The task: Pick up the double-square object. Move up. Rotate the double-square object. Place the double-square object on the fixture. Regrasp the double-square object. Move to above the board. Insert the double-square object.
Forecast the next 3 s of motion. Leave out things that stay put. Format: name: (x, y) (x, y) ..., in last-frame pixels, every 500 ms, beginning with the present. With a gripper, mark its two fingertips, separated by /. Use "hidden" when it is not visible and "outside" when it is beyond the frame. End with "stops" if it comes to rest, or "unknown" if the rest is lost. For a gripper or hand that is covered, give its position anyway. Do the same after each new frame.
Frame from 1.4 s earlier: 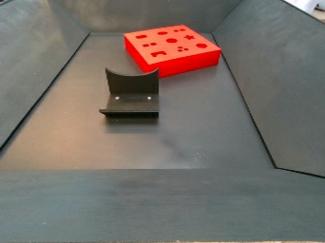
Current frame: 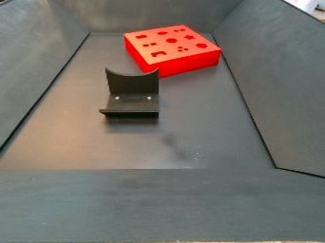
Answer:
red double-square object: hidden (161, 0) (160, 0) (159, 4) (154, 12) (148, 19) (149, 25)
gripper: outside outside outside outside (152, 3)/(159, 7) (146, 12)/(151, 17) (147, 19)/(152, 23)

